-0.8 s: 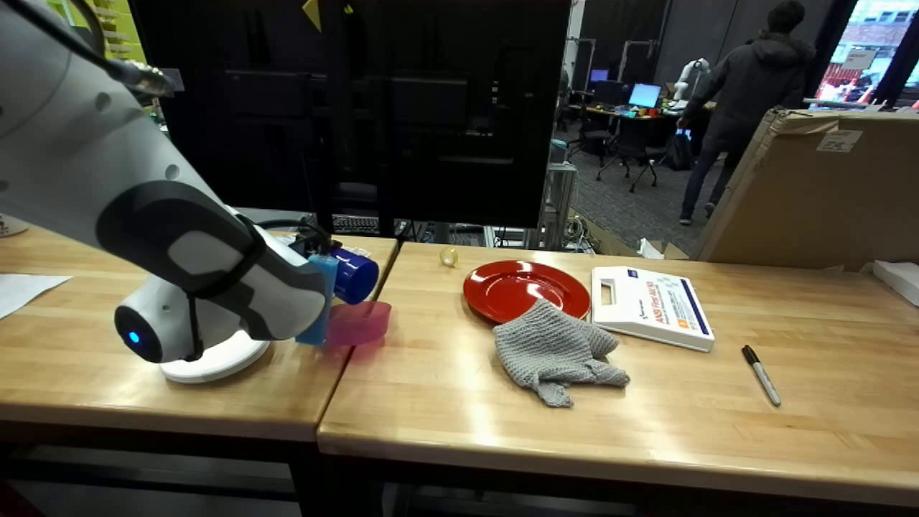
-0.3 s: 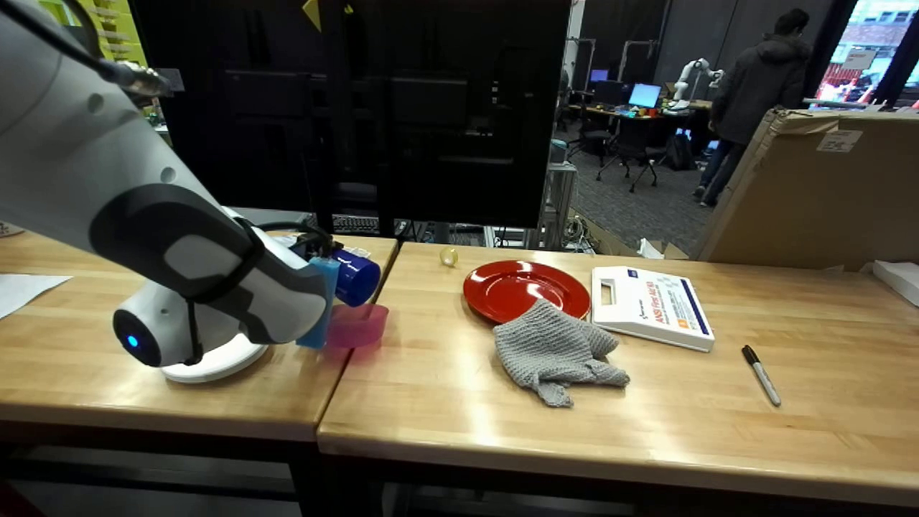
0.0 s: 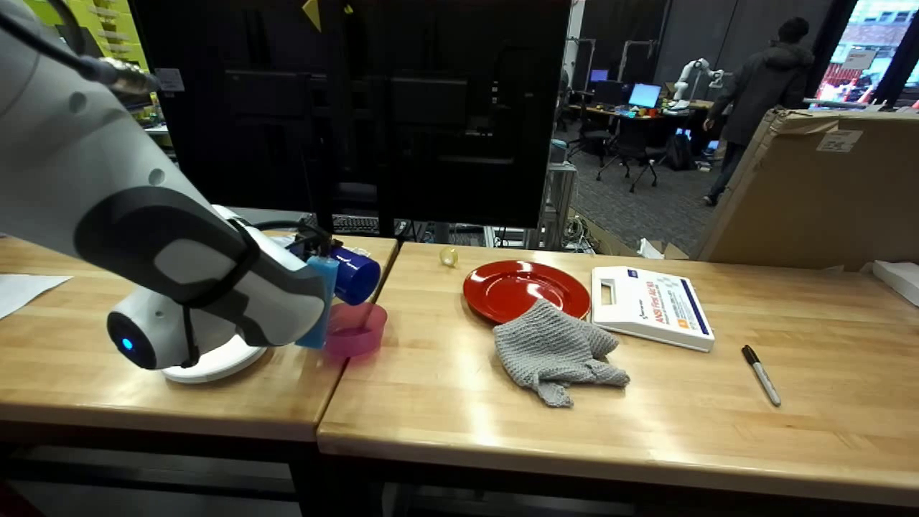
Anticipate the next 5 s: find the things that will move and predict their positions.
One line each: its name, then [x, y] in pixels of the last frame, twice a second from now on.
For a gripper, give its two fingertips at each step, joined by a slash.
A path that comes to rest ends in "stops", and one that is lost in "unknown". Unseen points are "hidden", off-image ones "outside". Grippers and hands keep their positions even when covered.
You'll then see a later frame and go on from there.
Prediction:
blue cup: [346, 274] [343, 272] [337, 267] [320, 266] [311, 270] [308, 274] [314, 273] [321, 272] stops
gripper: [338, 243]/[331, 278] [335, 242]/[328, 278] [327, 235]/[322, 272] [306, 234]/[303, 272] [298, 238]/[294, 276] [297, 242]/[289, 280] [303, 241]/[294, 277] [313, 241]/[302, 277] [314, 241]/[302, 275] stops

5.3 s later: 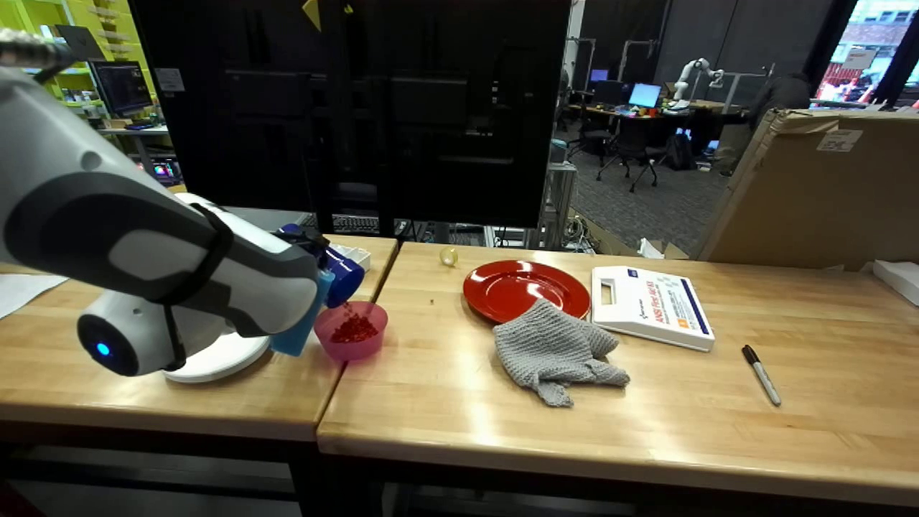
blue cup: [330, 270] [330, 270] [324, 269] [328, 268] [332, 266] [331, 266] [315, 268] [301, 266] [288, 262] [277, 264] [266, 266]
gripper: [324, 240]/[309, 274] [324, 240]/[309, 273] [318, 239]/[303, 272] [329, 238]/[315, 271] [339, 237]/[327, 272] [320, 234]/[315, 273] [303, 242]/[306, 283] [286, 248]/[297, 289] [270, 249]/[292, 286] [255, 261]/[285, 291] [249, 267]/[282, 294]

